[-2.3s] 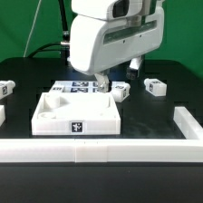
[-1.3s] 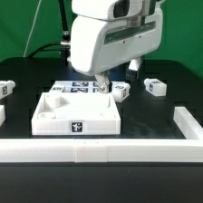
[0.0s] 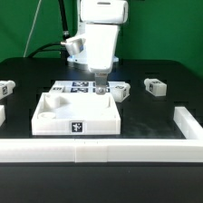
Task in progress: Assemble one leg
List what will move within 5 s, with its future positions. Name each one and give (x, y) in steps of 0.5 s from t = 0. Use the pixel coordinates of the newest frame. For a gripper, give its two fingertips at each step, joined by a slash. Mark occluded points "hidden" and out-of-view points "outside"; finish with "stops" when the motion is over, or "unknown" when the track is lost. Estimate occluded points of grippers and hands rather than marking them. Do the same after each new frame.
white square tabletop: (76, 113) (76, 113) (76, 113) (76, 113) (76, 113) (74, 114) (90, 116) (117, 120) (131, 124) (142, 124) (143, 125)
gripper: (100, 93)/(102, 86) (98, 93)/(98, 86) (88, 94)/(89, 86) (86, 105)/(86, 96) (87, 104)/(87, 98) (87, 102)/(87, 101) (91, 102)/(91, 102) (121, 106)/(120, 105) (138, 111)/(138, 110) (147, 111)/(146, 110) (147, 113)/(145, 108)

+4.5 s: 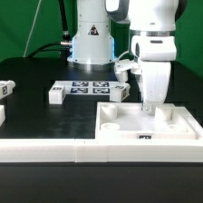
gripper: (147, 111)/(146, 110) (147, 113)/(145, 108) (148, 116)/(144, 106) (150, 105)/(147, 96) (153, 87)/(152, 81) (146, 88)/(161, 82) (150, 83)/(173, 80) (152, 83)/(177, 80) (152, 83)/(174, 80) (152, 82)/(174, 79) (146, 84)/(167, 82)

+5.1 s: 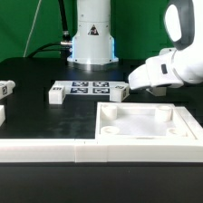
white table leg with tags: (156, 87) (156, 87) (155, 87) (154, 80) (155, 72) (155, 68) (155, 67) (154, 69) (160, 67) (170, 69) (173, 73)
gripper: (145, 86)/(167, 84) (145, 89)/(167, 86) (151, 88)/(161, 87) (151, 87)/(161, 86) (151, 69)/(162, 67) (153, 73)/(164, 72) (149, 66)/(160, 64) (151, 63)/(162, 62) (150, 64)/(161, 62) (167, 66)/(180, 65) (166, 67)/(180, 65)

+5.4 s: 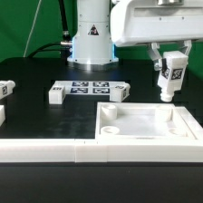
white square tabletop: (143, 126) (143, 126) (143, 126) (142, 126) (140, 126) (139, 125) stops
white table leg with tags: (173, 75) (176, 84) (179, 93) (179, 100) (180, 107) (178, 109) (178, 111) stops
gripper: (165, 69)/(178, 68) (171, 81)/(185, 80) (170, 86)/(185, 85) (170, 96)/(185, 95) (173, 102)/(187, 100) (167, 105)/(182, 103) (161, 105)/(188, 103) (158, 103)/(191, 101) (160, 93)/(193, 91) (163, 99)/(198, 93) (163, 101)/(198, 93)

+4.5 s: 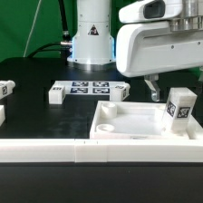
white square tabletop: (139, 125) (139, 125) (139, 125) (140, 126) (141, 126) (143, 126) stops
white table leg with tags: (179, 111) (179, 111) (180, 111) (180, 111) (180, 111) (182, 111) (184, 111) stops
gripper: (163, 99)/(198, 93) (163, 101)/(198, 93) (173, 99)/(189, 95) (172, 98)/(189, 95) (173, 97)/(192, 97) (180, 95)/(196, 99) (177, 94)/outside (169, 98)/outside (169, 101)/outside (168, 102)/(197, 98) (175, 101)/(191, 99)

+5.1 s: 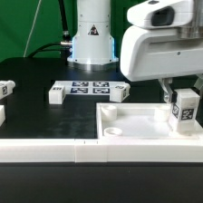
white table leg with tags: (184, 112) (182, 112) (180, 112) (182, 112) (184, 112) (184, 113) (185, 113) (184, 113) (181, 113) stops
gripper: (175, 101)/(191, 99) (174, 99)/(193, 101) (177, 98)/(192, 102) (180, 98)/(191, 103) (171, 97)/outside (169, 101)/outside (173, 103)/outside (174, 103)/(193, 102) (176, 102)/(194, 104) (185, 102)/(197, 107) (191, 102)/(200, 107)

